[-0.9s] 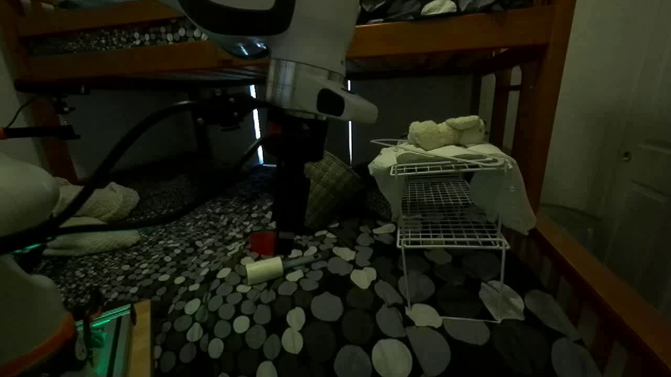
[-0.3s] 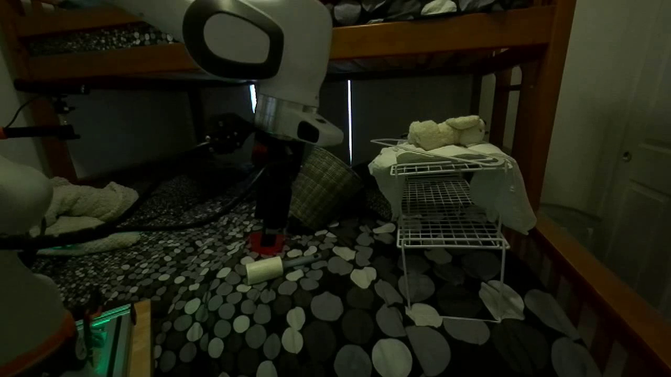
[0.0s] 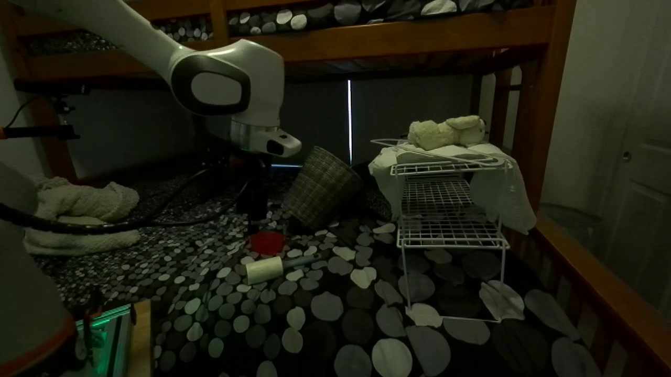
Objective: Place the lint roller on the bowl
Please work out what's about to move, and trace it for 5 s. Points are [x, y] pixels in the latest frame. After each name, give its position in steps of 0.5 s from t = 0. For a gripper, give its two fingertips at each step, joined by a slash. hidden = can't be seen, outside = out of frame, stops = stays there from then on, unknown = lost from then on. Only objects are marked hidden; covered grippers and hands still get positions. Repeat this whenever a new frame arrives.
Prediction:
lint roller with blue-gray handle: [277, 268] [277, 268] [277, 268] [277, 268] [284, 264] [295, 220] [274, 188] [277, 184] [279, 210] [279, 221] [278, 217]
gripper: [253, 232]/[242, 213] [248, 228]/[236, 213] [259, 273]/[251, 255] [268, 276]/[261, 256] [269, 274]/[264, 261] [288, 229]/[283, 217] [259, 193]/[253, 181] [268, 193]/[262, 180] [272, 217]/[267, 206] [263, 232]/[258, 222] [273, 226]/[267, 216]

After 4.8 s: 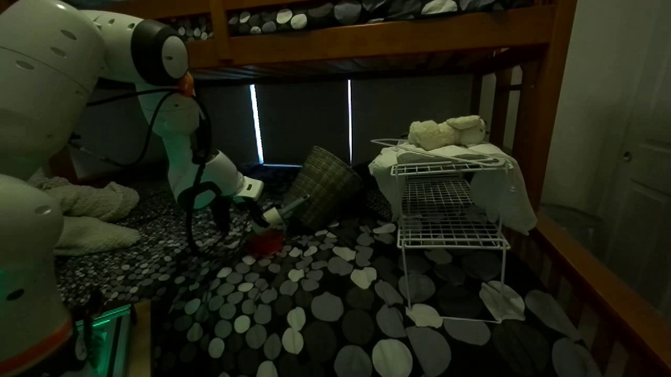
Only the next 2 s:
lint roller with blue-gray handle: [279, 213] [277, 223] [275, 232] [286, 238] [297, 246]
gripper: [267, 223]/[262, 213] [271, 232]/[266, 222] [266, 241]/[260, 233] [274, 244]/[264, 232] [272, 203]/[261, 190]

